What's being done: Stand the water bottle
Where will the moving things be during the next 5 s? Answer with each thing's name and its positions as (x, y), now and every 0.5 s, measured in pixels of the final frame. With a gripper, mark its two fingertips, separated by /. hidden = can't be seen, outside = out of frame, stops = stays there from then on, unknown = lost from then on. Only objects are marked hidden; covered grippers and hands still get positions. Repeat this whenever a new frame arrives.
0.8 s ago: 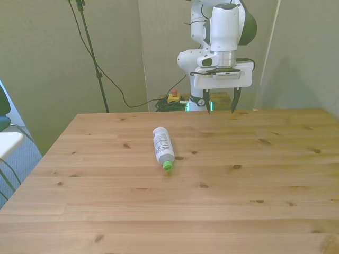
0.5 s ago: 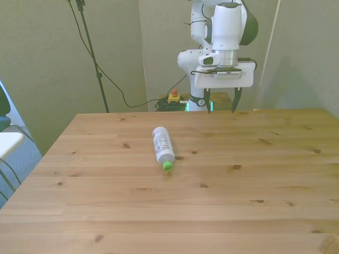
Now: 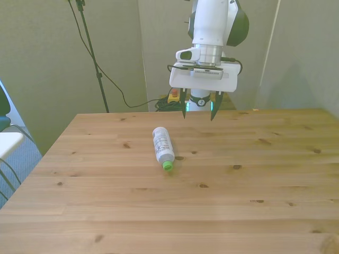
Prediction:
white-labeled bottle with green cap: (163, 147) (163, 147) (163, 147) (163, 147) (163, 147) (164, 147) (169, 147) (174, 140) (177, 142) (190, 163) (203, 185)
robot gripper: (184, 119)/(211, 121) (171, 134)/(199, 139) (160, 148)/(187, 152) (152, 158)/(179, 162) (151, 164)/(177, 168) (154, 165)/(175, 169) (160, 166)/(172, 168) (162, 155)/(174, 157) (167, 130)/(181, 134) (181, 147)/(196, 152) (194, 164)/(210, 170)

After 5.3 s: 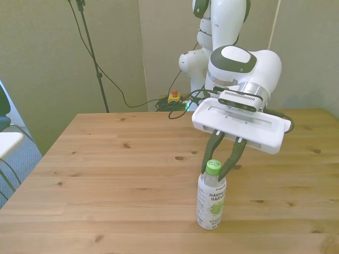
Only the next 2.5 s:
robot gripper: (202, 174)/(219, 181) (200, 172)/(216, 179) (199, 160)/(219, 166) (201, 141)/(225, 146) (202, 123)/(231, 127) (200, 108)/(229, 109)

